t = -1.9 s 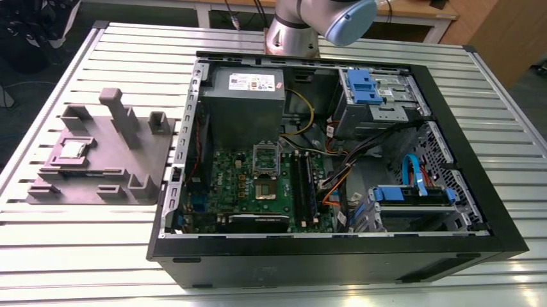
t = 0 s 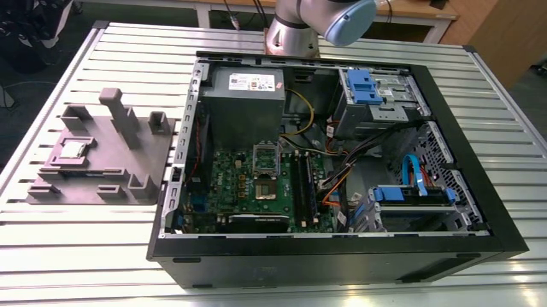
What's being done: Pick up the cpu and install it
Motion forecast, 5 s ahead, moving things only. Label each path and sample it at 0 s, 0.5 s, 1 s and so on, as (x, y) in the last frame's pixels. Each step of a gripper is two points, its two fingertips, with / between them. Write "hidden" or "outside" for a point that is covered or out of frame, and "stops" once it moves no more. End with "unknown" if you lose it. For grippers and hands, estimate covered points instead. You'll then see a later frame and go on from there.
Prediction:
gripper: (56, 66)/(56, 66) (55, 66)/(55, 66) (55, 66)/(54, 66) (53, 66)/(52, 66) (46, 66)/(46, 66) (34, 66)/(34, 66) (23, 67)/(23, 67) (18, 67)/(17, 67) stops

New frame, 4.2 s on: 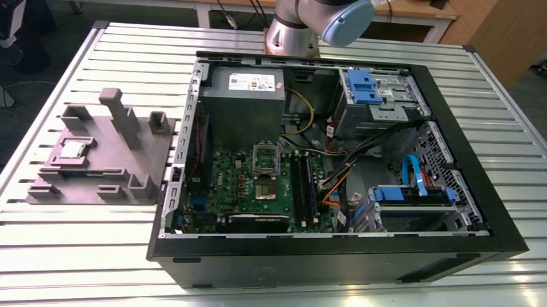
gripper: (17, 67)/(17, 67) (16, 67)/(16, 67) (15, 67)/(15, 67) (15, 67)/(15, 67) (21, 68)/(9, 67) (27, 67)/(1, 66) (32, 67)/outside (33, 67)/outside (34, 70)/outside (37, 74)/outside (40, 78)/(4, 77)

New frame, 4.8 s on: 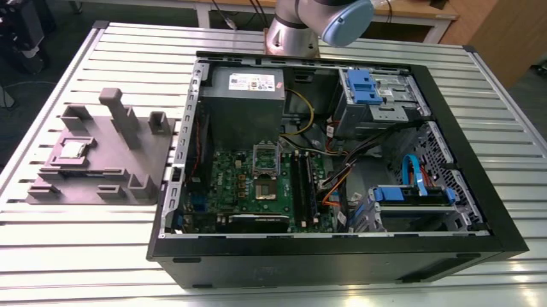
gripper: (39, 76)/(2, 75) (41, 80)/(5, 78) (43, 82)/(7, 80) (43, 82)/(7, 81) (43, 82)/(7, 81) (43, 82)/(7, 81) (46, 86)/(10, 85) (46, 90)/(10, 89) (47, 93)/(11, 91) stops

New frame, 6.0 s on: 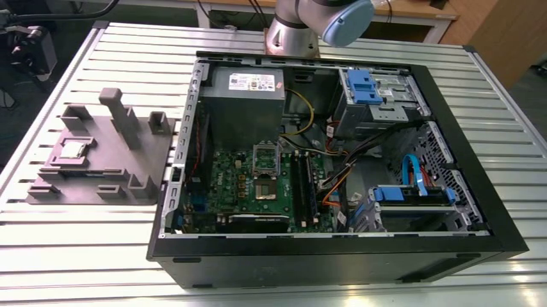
gripper: (49, 96)/(14, 95) (50, 97)/(15, 96) (51, 98)/(16, 97) (51, 98)/(16, 97) (51, 99)/(16, 98) (52, 99)/(17, 98) (53, 101)/(18, 100) (53, 102)/(19, 100) (54, 103)/(20, 102) (56, 105)/(22, 104) (57, 107)/(24, 107)

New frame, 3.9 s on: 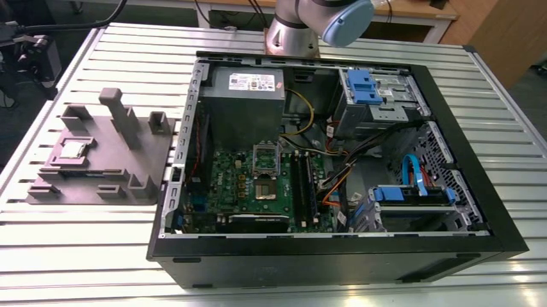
gripper: (54, 102)/(20, 101) (56, 105)/(22, 104) (56, 106)/(22, 105) (58, 108)/(24, 108) (59, 109)/(25, 108) (60, 111)/(27, 110) (61, 112)/(28, 112) (62, 114)/(29, 114) (63, 116)/(30, 117) stops

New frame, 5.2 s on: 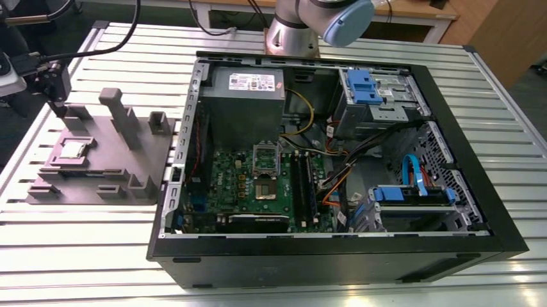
gripper: (65, 120)/(32, 121) (65, 121)/(33, 122) (66, 122)/(33, 122) (68, 125)/(36, 126) (69, 126)/(37, 126) (70, 127)/(38, 127) (70, 127)/(38, 128) stops

